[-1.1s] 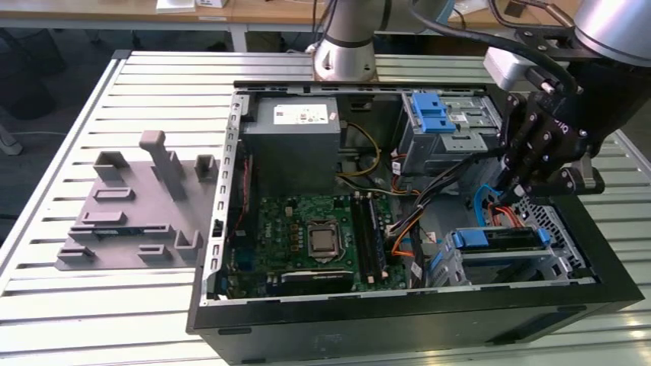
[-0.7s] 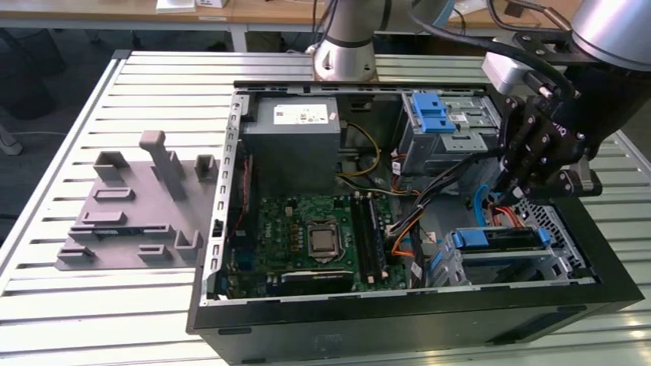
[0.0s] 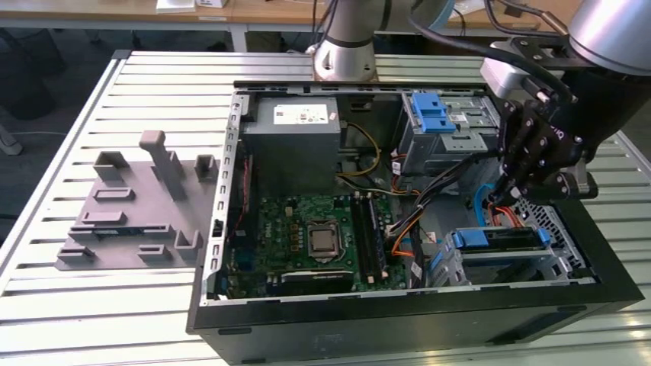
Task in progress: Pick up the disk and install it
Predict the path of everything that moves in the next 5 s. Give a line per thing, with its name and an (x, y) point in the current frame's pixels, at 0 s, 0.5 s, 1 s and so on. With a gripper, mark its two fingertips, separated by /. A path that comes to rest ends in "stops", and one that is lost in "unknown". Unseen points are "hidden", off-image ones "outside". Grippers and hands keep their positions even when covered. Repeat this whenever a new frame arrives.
gripper: (500, 194)/(505, 203) (499, 193)/(501, 197) (499, 195)/(501, 200) (500, 202)/(502, 206) (499, 204)/(501, 208) (499, 204)/(501, 209) (499, 204)/(501, 209) (499, 205)/(501, 210) (499, 207)/(501, 212) (500, 212)/(502, 216) (501, 217)/(503, 222)

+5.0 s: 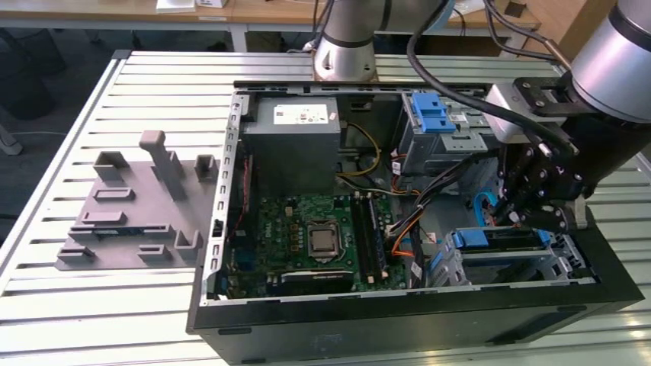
gripper: (501, 217)/(503, 222) (501, 221)/(503, 226) (501, 223)/(504, 228) (502, 224)/(504, 229) (502, 225)/(504, 230) (502, 226)/(504, 231) stops

